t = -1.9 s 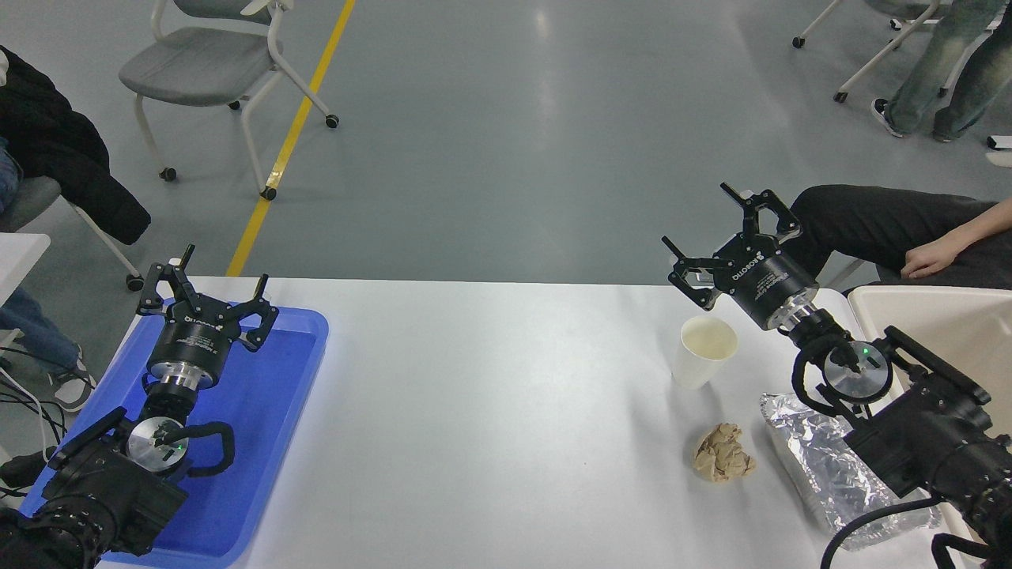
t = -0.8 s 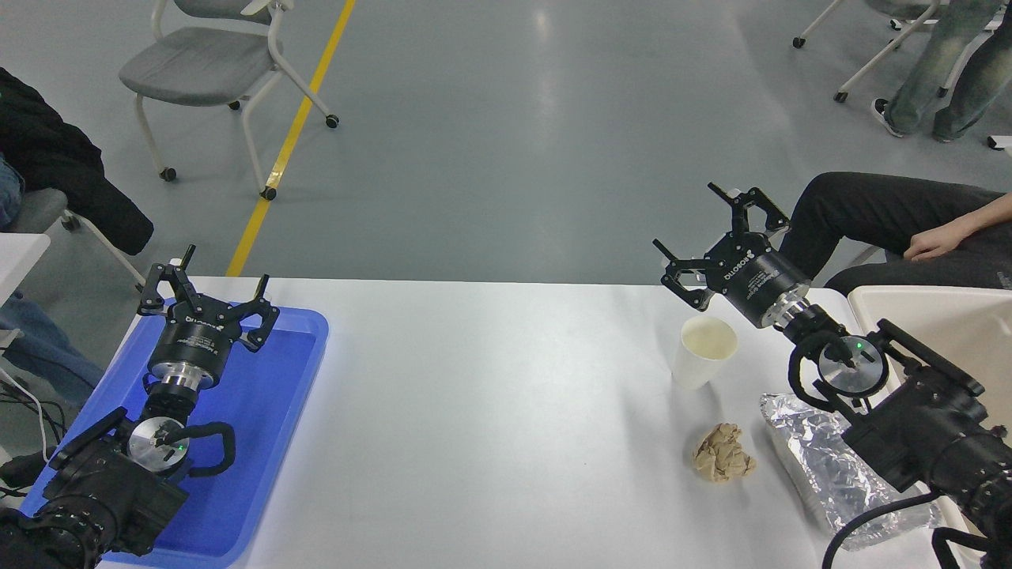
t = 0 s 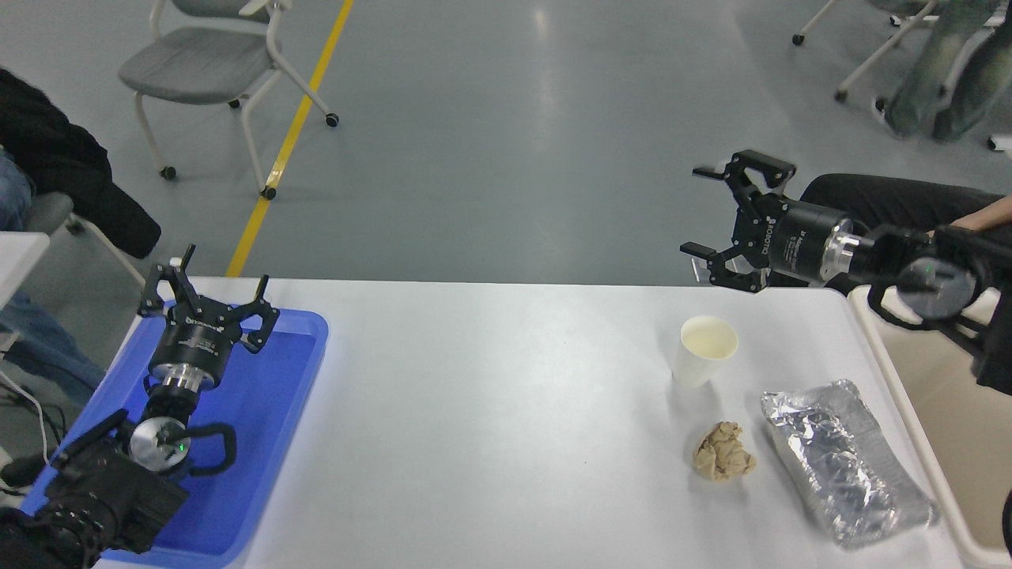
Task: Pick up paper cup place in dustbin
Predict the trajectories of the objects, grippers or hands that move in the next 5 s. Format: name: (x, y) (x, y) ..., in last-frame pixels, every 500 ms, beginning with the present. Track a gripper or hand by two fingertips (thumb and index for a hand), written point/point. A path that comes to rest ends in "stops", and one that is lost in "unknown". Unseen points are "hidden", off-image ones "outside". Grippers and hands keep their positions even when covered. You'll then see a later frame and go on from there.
robot's right gripper: (693, 175)/(682, 244) (690, 241)/(733, 288) (722, 285)/(793, 293) (745, 324)/(830, 318) (701, 323)/(793, 322) (703, 298)/(793, 294) (695, 265)/(770, 259) (700, 295)/(765, 286) (713, 322)/(775, 316) (719, 339)/(778, 337) (736, 344)/(748, 344)

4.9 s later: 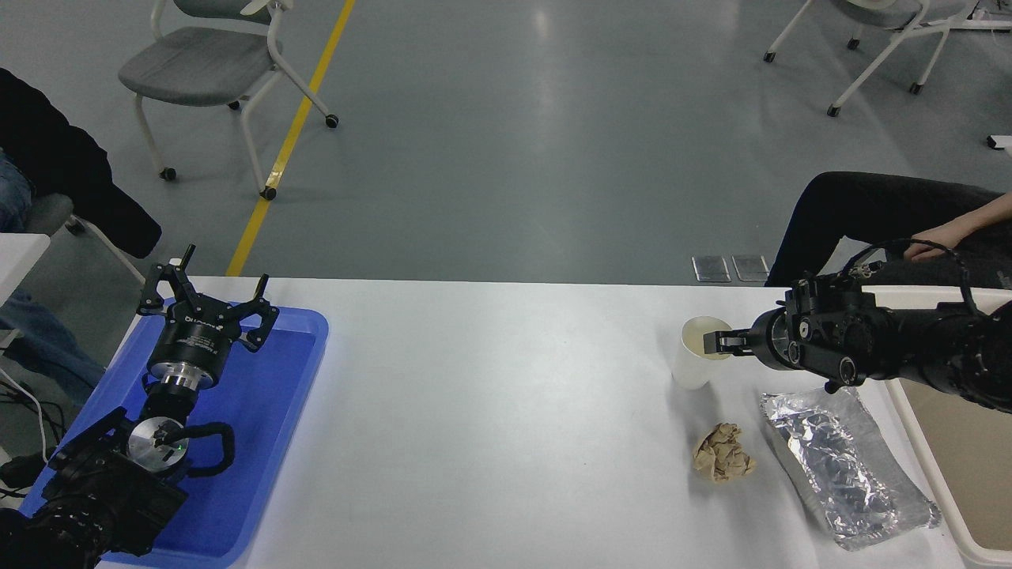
white paper cup: (702, 351) (706, 343) (729, 315) (776, 258) (825, 218) (865, 209) hidden hidden hidden (977, 405) hidden
bystander's hand: (912, 240)/(905, 258) (911, 239)/(904, 257) (911, 239)/(904, 257) (913, 242)/(905, 260) (913, 251)/(905, 269) (910, 262)/(905, 282) (907, 267)/(902, 286) (910, 251)/(903, 270) (913, 241)/(906, 258) stops
robot's right gripper: (730, 345)/(755, 345) (740, 341)/(740, 341) (741, 313)/(741, 313) (806, 244)/(806, 244) (857, 192)/(857, 192) (991, 203)/(991, 203) outside outside outside (1002, 406)/outside (972, 383)/outside

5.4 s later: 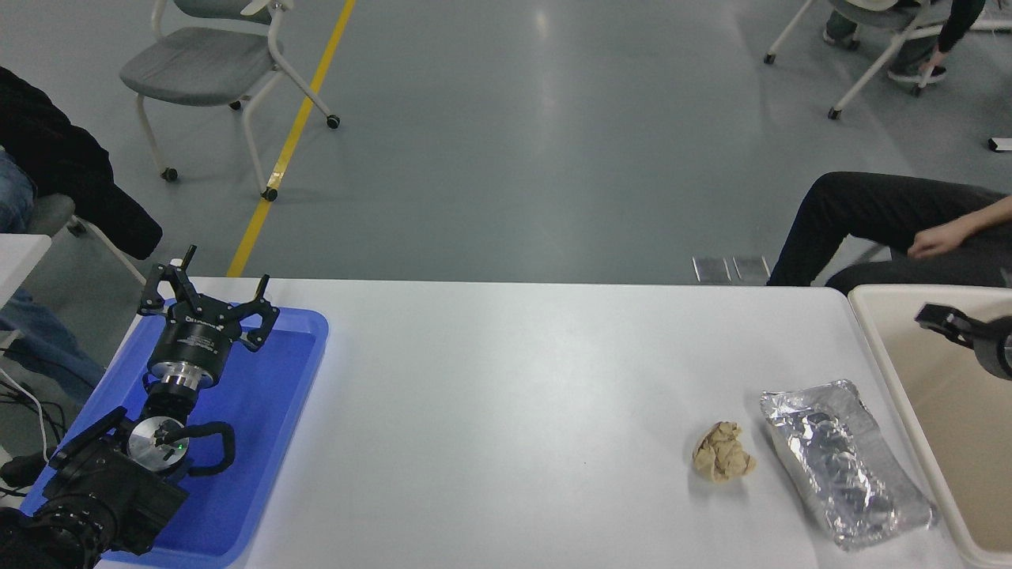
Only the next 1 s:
robot's right gripper: (929, 324)/(997, 359) (834, 313)/(903, 334) (770, 298)/(847, 296)

